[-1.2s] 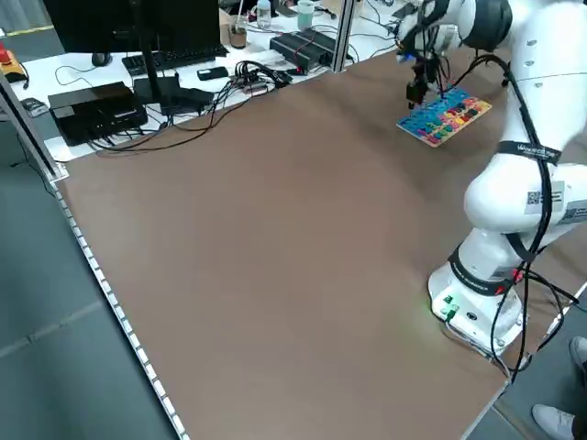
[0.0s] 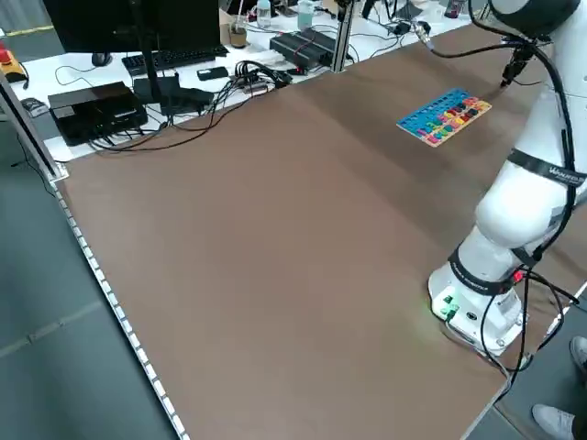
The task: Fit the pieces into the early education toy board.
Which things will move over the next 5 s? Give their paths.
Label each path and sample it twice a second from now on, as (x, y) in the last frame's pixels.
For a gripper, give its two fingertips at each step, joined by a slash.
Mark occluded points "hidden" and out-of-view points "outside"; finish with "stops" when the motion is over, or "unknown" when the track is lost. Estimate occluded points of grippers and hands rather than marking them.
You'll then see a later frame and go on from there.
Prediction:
small blue puzzle piece: (504, 85) (500, 85) (497, 85) (494, 85) (486, 85) (477, 85) (470, 88) (467, 90) (465, 93) stops
robot gripper: (501, 85)/(504, 86) (498, 85)/(501, 86) (495, 85)/(498, 86) (492, 85)/(495, 86) (483, 85)/(487, 86) (474, 85)/(478, 86) (468, 88)/(471, 89) (465, 90)/(469, 91) (463, 93)/(467, 93) stops

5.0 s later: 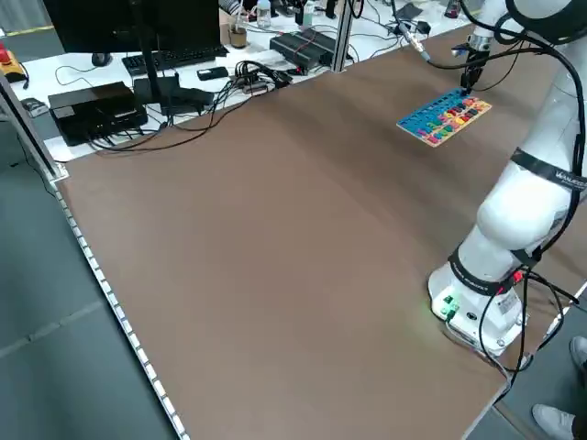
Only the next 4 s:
robot gripper: (461, 93)/(465, 94) (461, 93)/(464, 94) (460, 93)/(464, 94) (461, 88)/(464, 89) (461, 81)/(465, 82) (461, 77)/(465, 78) outside outside outside

